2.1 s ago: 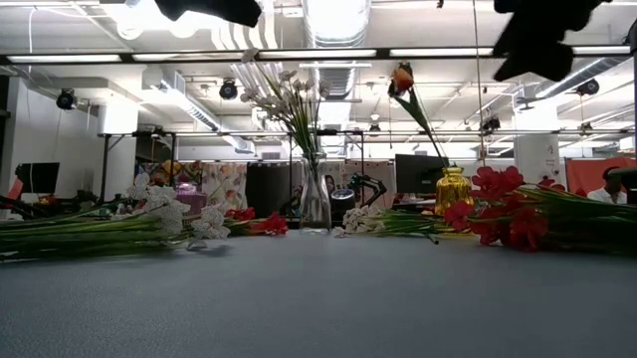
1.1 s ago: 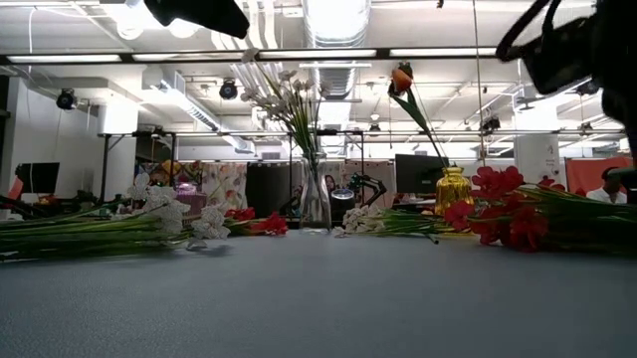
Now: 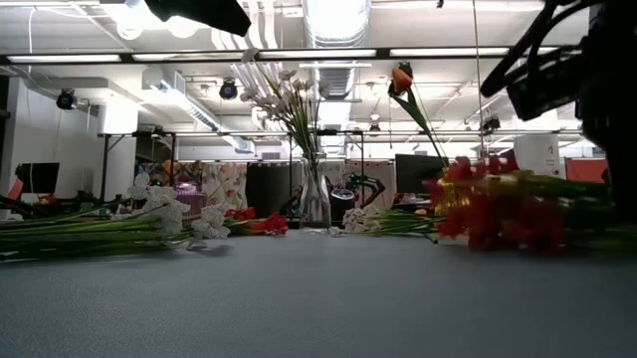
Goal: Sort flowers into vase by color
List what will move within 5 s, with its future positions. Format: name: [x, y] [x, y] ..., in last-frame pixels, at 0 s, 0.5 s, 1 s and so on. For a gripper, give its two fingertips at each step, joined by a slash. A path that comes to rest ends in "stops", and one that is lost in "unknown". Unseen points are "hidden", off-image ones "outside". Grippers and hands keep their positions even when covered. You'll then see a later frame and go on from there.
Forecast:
red flower bunch: [526, 203] [500, 103] [474, 58] [449, 50] [432, 50] [416, 51] [407, 52] [391, 49] [337, 36] [278, 28] [230, 43]
robot's left gripper: [246, 31]/[248, 27] [246, 30]/[249, 26] outside outside outside outside outside outside outside outside outside
robot's right gripper: outside [586, 115]/[586, 116] [481, 6]/[481, 7] outside outside outside outside outside outside outside outside

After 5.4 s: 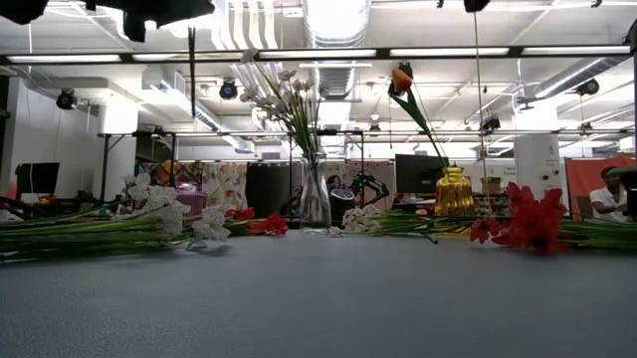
red flower bunch: [192, 55] [204, 42] [223, 34] [225, 30] [207, 36] [191, 41] [197, 48] [197, 56] [194, 61] [190, 66] [188, 70]
robot's left gripper: [213, 7]/[213, 7] outside outside outside outside [205, 39]/[205, 39] [215, 72]/[215, 72] [211, 91]/[211, 91] [211, 92]/[211, 92] [206, 101]/[206, 101] [204, 107]/[204, 107]
robot's right gripper: outside outside/[402, 8] outside outside outside outside/[339, 0] [332, 4]/[337, 11] [332, 16]/[337, 21] [333, 19]/[338, 24] stops

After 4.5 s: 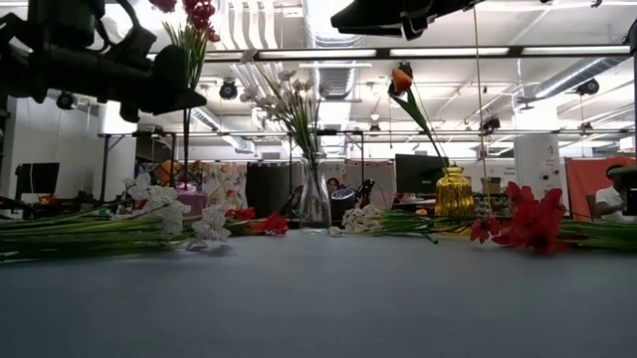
red flower bunch: [190, 66] [188, 70] [186, 64] [188, 65] [193, 70] [192, 76] [185, 76] [178, 74] [176, 73] [175, 72] [168, 72]
robot's left gripper: [206, 101]/[206, 101] [204, 107]/[204, 107] [204, 96]/[204, 96] [205, 99]/[205, 99] [206, 113]/[206, 113] [208, 121]/[208, 121] [203, 126]/[211, 123] [200, 129]/[215, 125] [195, 126]/[209, 123] [188, 131]/[203, 130] [176, 127]/[188, 127]
robot's right gripper: [334, 24]/[339, 29] [333, 23]/[339, 29] [277, 63]/[283, 66] [269, 80]/[271, 81] [275, 68]/[279, 70] [274, 68]/[281, 72] [273, 67]/[282, 74] [274, 71]/[283, 78] stops

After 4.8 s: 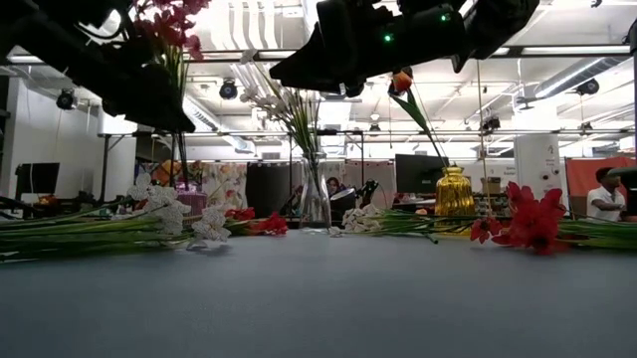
red flower bunch: [170, 72] [165, 72] [161, 72] [157, 73] [157, 73] [158, 73] [147, 75] [136, 76] stops
robot's left gripper: [180, 128]/[194, 128] [168, 134]/[178, 135] [166, 132]/[175, 133] [149, 135]/[159, 128] [141, 119]/[151, 104] [117, 102]/[126, 85] [108, 73]/[115, 49] [105, 42]/[112, 16] outside outside outside
robot's right gripper: [274, 74]/[283, 81] [320, 111]/[326, 115] [437, 122]/[437, 125] [501, 92]/[503, 100] [504, 93]/[505, 101] [504, 92]/[504, 101] [503, 92]/[503, 101] [500, 91]/[500, 100] [477, 84]/[477, 95] [485, 112]/[484, 123] [482, 116]/[486, 127]

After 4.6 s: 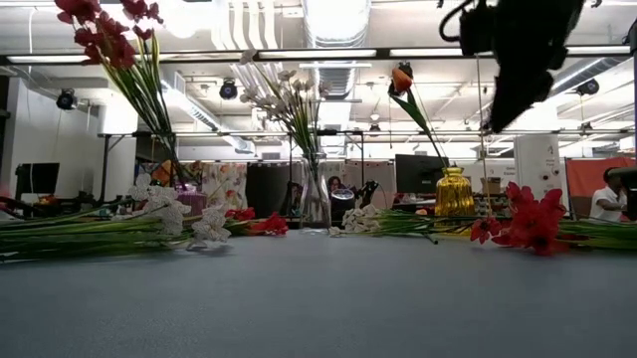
white flower bunch: [400, 222] [400, 222] [400, 222] [400, 222] [400, 222] [400, 222] [399, 216] [393, 177] [402, 93] [446, 41] [481, 44]
robot's right gripper: [497, 118]/[498, 129] [481, 118]/[486, 129] [564, 142]/[576, 148] [496, 138]/[503, 145] [456, 192]/[464, 186] [452, 230]/[460, 218] [454, 230]/[455, 229] [446, 180]/[446, 180] [470, 98]/[470, 98] [447, 42]/[447, 42] outside

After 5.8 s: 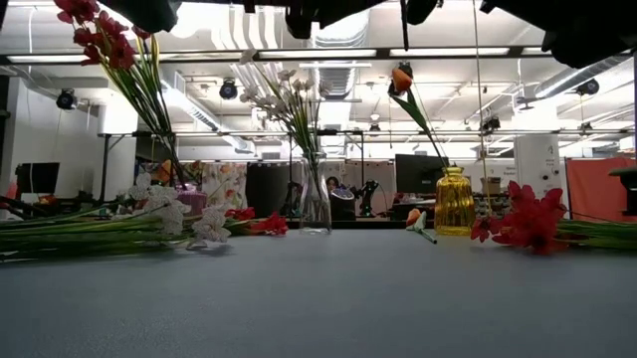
white flower bunch: [404, 20] [400, 22] [396, 26] [382, 30] [368, 34] [354, 38] [356, 37] [352, 36] [331, 36] [324, 40] [320, 48]
robot's left gripper: outside outside outside [366, 21]/[366, 21] [360, 31]/[360, 31] [359, 29]/[361, 28] outside outside outside outside outside
robot's right gripper: outside outside outside outside outside outside outside outside [318, 33]/[318, 33] [317, 48]/[317, 48] [311, 69]/[311, 69]

